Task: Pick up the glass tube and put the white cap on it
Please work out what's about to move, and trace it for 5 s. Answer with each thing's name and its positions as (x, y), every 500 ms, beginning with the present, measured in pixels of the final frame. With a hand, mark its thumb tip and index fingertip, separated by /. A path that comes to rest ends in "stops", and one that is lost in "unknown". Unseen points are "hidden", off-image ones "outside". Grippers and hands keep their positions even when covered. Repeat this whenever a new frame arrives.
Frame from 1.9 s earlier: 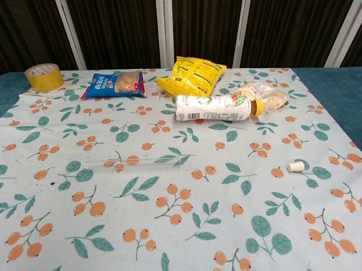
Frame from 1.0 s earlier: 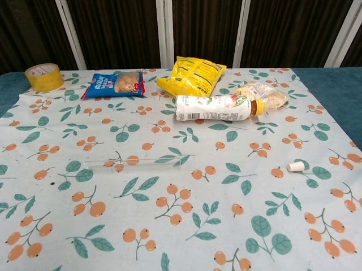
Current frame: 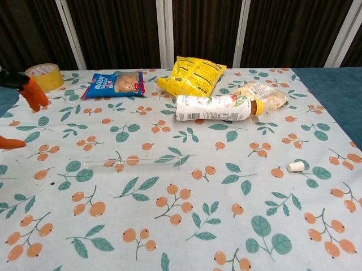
clear glass tube: (132, 165) (132, 165) (132, 165) (132, 165) (132, 166) (134, 164) (127, 148) (118, 123) (97, 85) (92, 57) (89, 52)
left robot hand: (24, 144)/(37, 110) (92, 164)/(94, 139) (115, 168)/(113, 151) (128, 171)/(124, 159) (130, 173)/(125, 162) (132, 172)/(125, 162) (127, 155)/(117, 147) (118, 130)/(109, 124) (96, 93)/(88, 88) (90, 66)/(84, 61) (88, 60)/(81, 56)
right robot hand: outside outside outside outside outside outside outside outside outside (336, 166)/(314, 110) (303, 172)/(289, 145)

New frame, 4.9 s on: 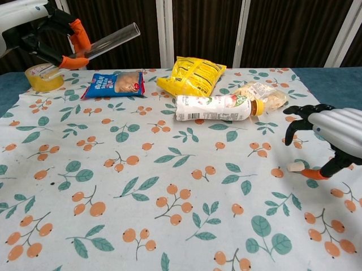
clear glass tube: (89, 52) (89, 52) (90, 54) (90, 56) (93, 55) (108, 55) (133, 55) (154, 56) (163, 57) (164, 58) (164, 60)
white cap: (296, 167) (296, 167) (296, 167) (296, 167) (295, 163) (293, 126) (288, 70) (279, 35) (265, 15) (251, 15) (240, 19)
left robot hand: (88, 60)/(81, 56) (88, 60)/(81, 56) (89, 63)/(82, 58) (89, 64)/(82, 60) (91, 63)/(85, 59) (107, 63)/(100, 58) (131, 64)/(124, 60) (152, 66)/(144, 62) (161, 67)/(153, 64) stops
right robot hand: (302, 172)/(287, 144) (305, 172)/(294, 150) (302, 172)/(295, 155) (300, 174)/(296, 159) (299, 169)/(295, 157) (297, 131)/(294, 120) (292, 76)/(289, 63) (283, 42)/(280, 28) (270, 22)/(266, 8) (256, 21)/(252, 7) (245, 25)/(241, 11)

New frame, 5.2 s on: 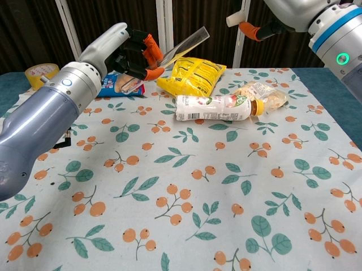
clear glass tube: (165, 62) (166, 59) (167, 60) (169, 61) (170, 61) (171, 61) (172, 61) (173, 61) (175, 59) (178, 58) (179, 57)
white cap: (236, 19) (230, 24) (228, 26) (226, 26) (224, 25) (223, 27) (222, 29) (221, 28) (220, 27) (221, 25) (224, 24)
left robot hand: (163, 69)/(154, 67) (165, 68)/(155, 66) (166, 69)/(156, 67) (168, 69)/(158, 67) (168, 69)/(158, 67) (171, 69)/(160, 67) (172, 69)/(161, 67) (173, 69)/(162, 67) (175, 68)/(164, 66) (177, 68)/(167, 65) (179, 66)/(168, 63)
right robot hand: (241, 25)/(236, 11) (235, 31)/(230, 17) (233, 32)/(228, 19) (231, 32)/(226, 19) (229, 32)/(223, 18) (228, 34)/(222, 19) (227, 36)/(221, 22) (227, 34)/(221, 21) (226, 33)/(220, 19) (226, 31)/(220, 17) (228, 35)/(220, 13)

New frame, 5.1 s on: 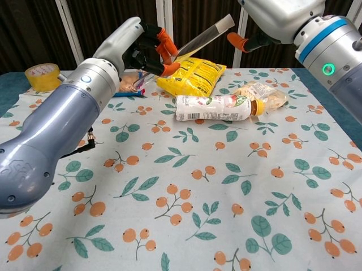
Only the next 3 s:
clear glass tube: (179, 56) (167, 55) (130, 75) (138, 116) (149, 148) (143, 156) (143, 157)
white cap: (225, 24) (215, 24) (180, 71) (189, 116) (199, 151) (192, 153) (191, 153)
left robot hand: (179, 65)/(169, 63) (169, 63)/(158, 60) (134, 82)/(119, 73) (142, 122)/(129, 114) (151, 153)/(141, 146) (136, 153)/(135, 134) (119, 139)/(122, 110)
right robot hand: (229, 36)/(221, 11) (244, 36)/(234, 8) (269, 25)/(257, 1) (272, 18)/(265, 0) (277, 19)/(269, 0) (280, 27)/(269, 0) (288, 36)/(273, 2)

